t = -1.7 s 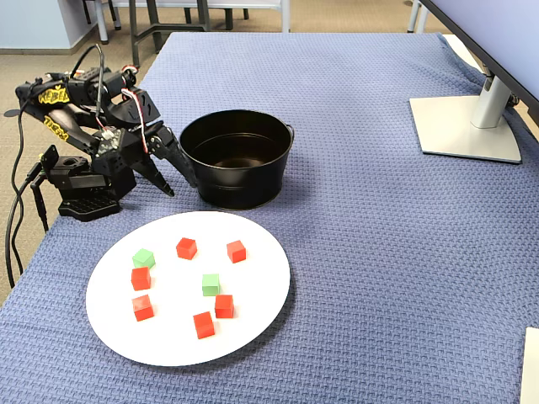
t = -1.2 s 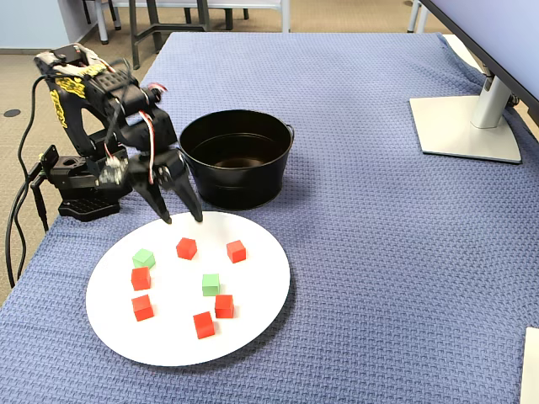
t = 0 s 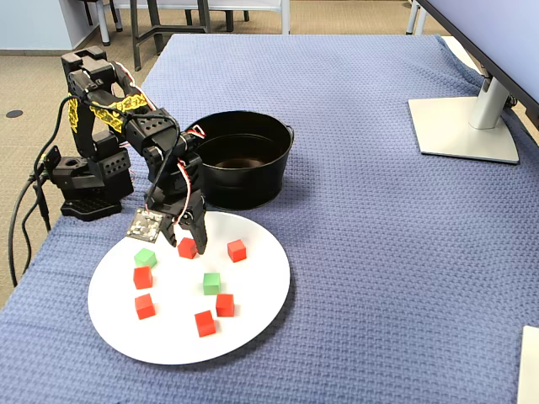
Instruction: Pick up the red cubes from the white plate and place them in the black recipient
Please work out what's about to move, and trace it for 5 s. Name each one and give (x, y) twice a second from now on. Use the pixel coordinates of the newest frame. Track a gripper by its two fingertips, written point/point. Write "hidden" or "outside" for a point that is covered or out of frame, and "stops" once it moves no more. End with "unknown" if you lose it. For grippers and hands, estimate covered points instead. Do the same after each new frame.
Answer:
red cube: (187, 247) (209, 196) (227, 154) hidden hidden hidden hidden hidden hidden hidden hidden
red cube: (236, 251) (236, 251) (236, 251) (236, 251) (236, 251) (236, 251) (225, 256) (233, 192) (255, 165) (256, 162) (249, 164)
gripper: (179, 251)/(193, 255) (187, 238)/(190, 239) (237, 140)/(240, 139) (244, 138)/(270, 127) (224, 233)/(245, 233) (219, 252)/(240, 244) (227, 272)/(232, 270) (233, 210)/(236, 209) (236, 135)/(249, 125) (190, 205)/(217, 197) (142, 279)/(170, 269)

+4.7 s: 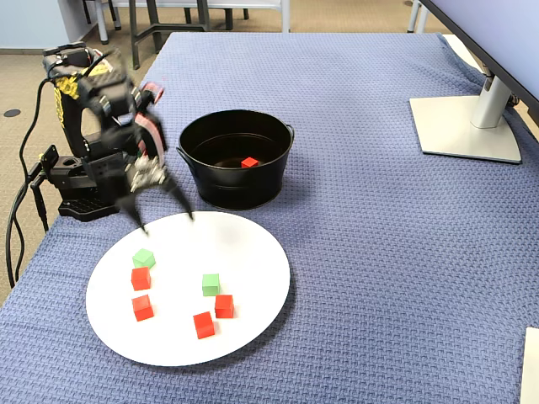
red cube: (141, 279) (141, 279) (140, 279) (142, 269) (176, 219) (209, 170) (235, 156) (239, 157) stops
red cube: (142, 307) (142, 307) (142, 307) (142, 307) (142, 307) (142, 307) (142, 307) (142, 307) (142, 307) (141, 308) (163, 264)
gripper: (160, 237)/(188, 228) (138, 288)/(166, 279) (132, 292)/(152, 285) (133, 292)/(137, 291) (184, 234)/(188, 233) (223, 143)/(232, 139) (186, 212)/(217, 203) (137, 275)/(167, 267) (126, 307)/(150, 304) (128, 319)/(150, 316) (133, 313)/(136, 313)

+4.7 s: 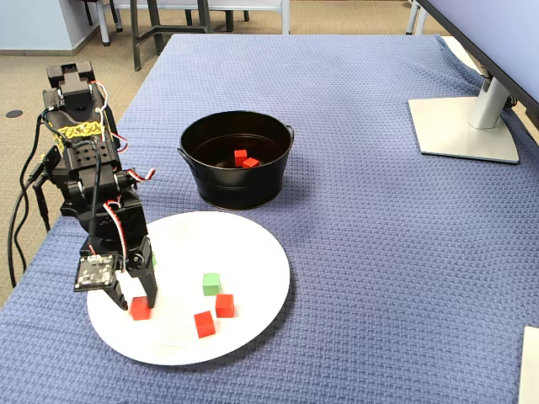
red cube: (141, 308) (178, 235) (216, 163) (225, 147) (219, 160) stops
red cube: (224, 306) (224, 306) (224, 306) (224, 306) (224, 306) (224, 306) (224, 306) (220, 306) (216, 306) (210, 297) (225, 209)
gripper: (131, 316)/(143, 315) (150, 281)/(153, 280) (224, 153)/(227, 152) (219, 150)/(251, 133) (196, 234)/(229, 228) (206, 275)/(238, 275) (206, 291)/(238, 285) (214, 304)/(241, 300) (215, 312)/(236, 310) (208, 314)/(212, 314) (216, 222)/(219, 221)

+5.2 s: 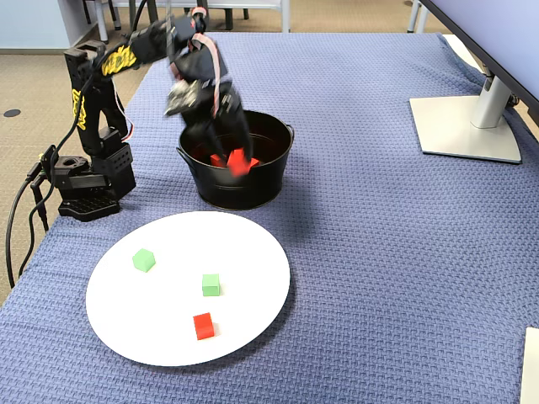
red cube: (249, 164) (246, 162) (235, 164) (235, 164) (235, 164) (235, 164) (235, 164) (235, 164) (235, 164) (235, 164) (231, 162)
red cube: (239, 163) (264, 159) (257, 158) stops
red cube: (204, 326) (204, 326) (204, 326) (204, 326) (204, 326) (204, 326) (200, 316) (194, 300) (189, 284) (243, 146) (248, 166)
gripper: (235, 174)/(238, 174) (234, 137)/(272, 120) (193, 256)/(235, 251) (189, 312)/(229, 312) (178, 325)/(210, 318) (184, 334)/(213, 328) (184, 335)/(209, 329) (184, 335)/(190, 334) (187, 297)/(191, 296) (243, 155)/(245, 154) (235, 142)/(264, 122)

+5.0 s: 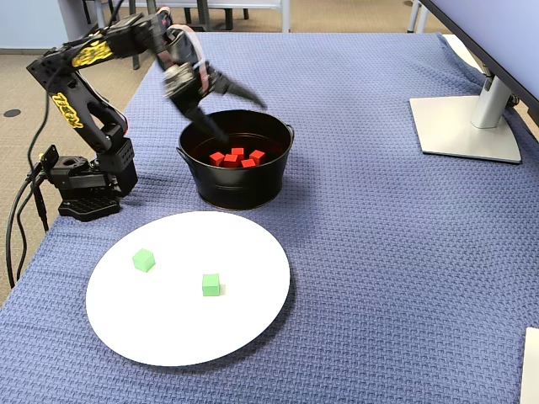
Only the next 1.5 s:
gripper: (235, 142)/(264, 122) (190, 207)/(191, 206) (181, 204)/(181, 203) (180, 199)/(180, 199)

